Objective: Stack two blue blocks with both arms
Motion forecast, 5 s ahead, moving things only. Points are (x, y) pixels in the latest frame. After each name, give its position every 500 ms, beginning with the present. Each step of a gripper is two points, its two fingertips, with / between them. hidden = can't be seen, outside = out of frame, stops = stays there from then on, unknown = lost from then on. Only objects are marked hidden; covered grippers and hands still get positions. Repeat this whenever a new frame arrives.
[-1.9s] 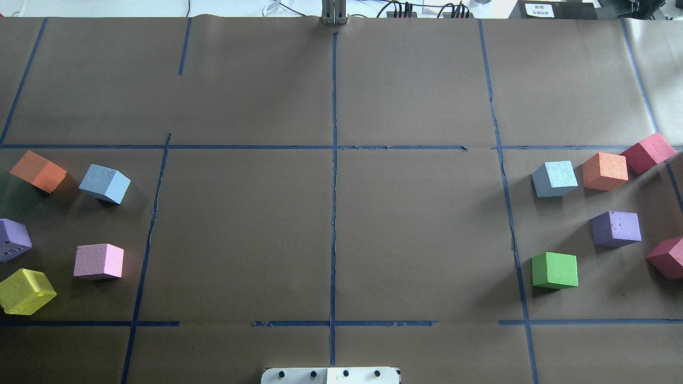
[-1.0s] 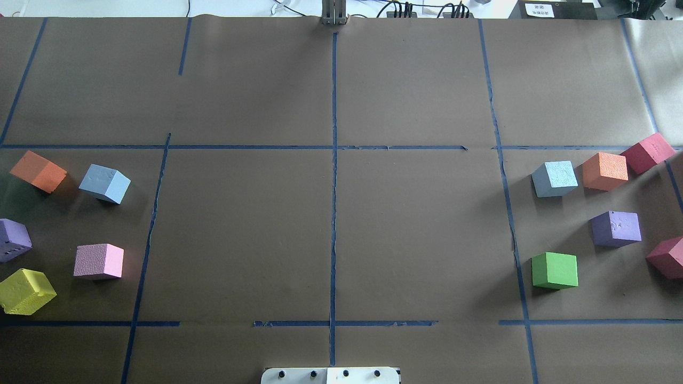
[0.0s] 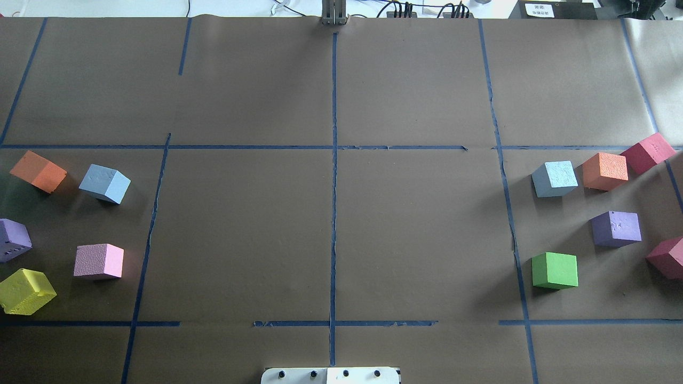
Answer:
light blue block: (554, 178) (554, 178) (554, 178) (554, 178) (554, 178) (555, 178) (554, 174) (530, 152) (440, 148) (361, 162) (334, 178)
robot's right gripper: outside (649, 125)/outside (588, 152)/(630, 151) (557, 167)/(596, 163) (543, 179)/(581, 173) (541, 187)/(578, 181) (544, 185)/(567, 181) (523, 160)/(545, 156) (434, 148)/(458, 145) (337, 167)/(361, 167) (322, 185)/(345, 186)

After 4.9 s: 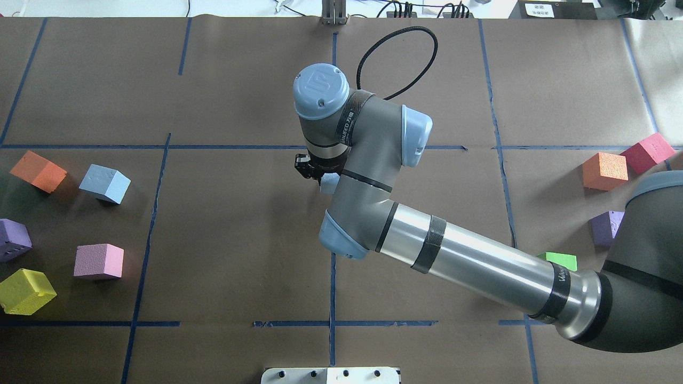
robot's left gripper: outside outside outside outside outside outside/(39, 136) (64, 144)/(100, 157) (79, 162)/(113, 175) (82, 175)/(116, 188) (90, 180)/(113, 188) (92, 176)/(115, 183)
robot's right gripper: (324, 182)/(346, 183) (322, 189)/(345, 190) (310, 186)/(348, 187) (304, 155)/(347, 160) (346, 115)/(397, 122) (484, 88)/(538, 86) (596, 86)/(648, 77) (647, 88)/outside (657, 89)/outside (661, 87)/outside outside

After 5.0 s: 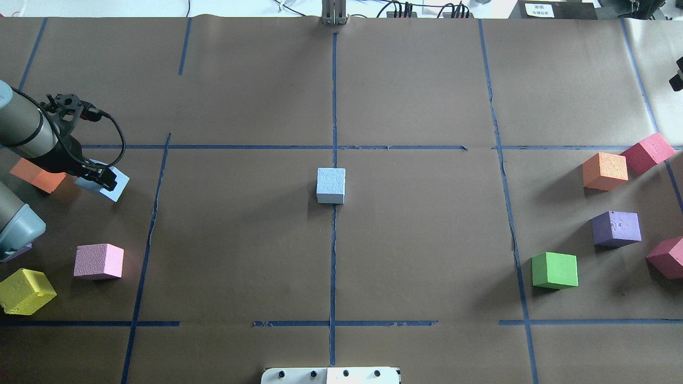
light blue block: (104, 179) (134, 157) (176, 137) (238, 140) (277, 148) (305, 158) (328, 168) (329, 171) stops
robot's left gripper: (92, 176)/(115, 183) (119, 153)/(146, 159) (157, 134)/(185, 138) (222, 139)/(251, 141) (281, 153)/(309, 154) (312, 166)/(339, 166) (315, 169)/(341, 169) (316, 170)/(342, 170) (317, 175)/(343, 175) (317, 175)/(343, 175) (309, 170)/(351, 170)

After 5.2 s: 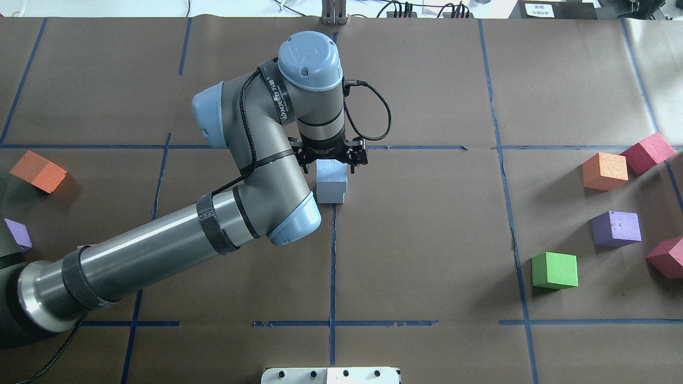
robot's left gripper: (309, 169)/(351, 169) (307, 159)/(352, 158) (223, 150)/(274, 153) (105, 120)/(155, 132) outside/(6, 115) outside outside outside outside outside outside

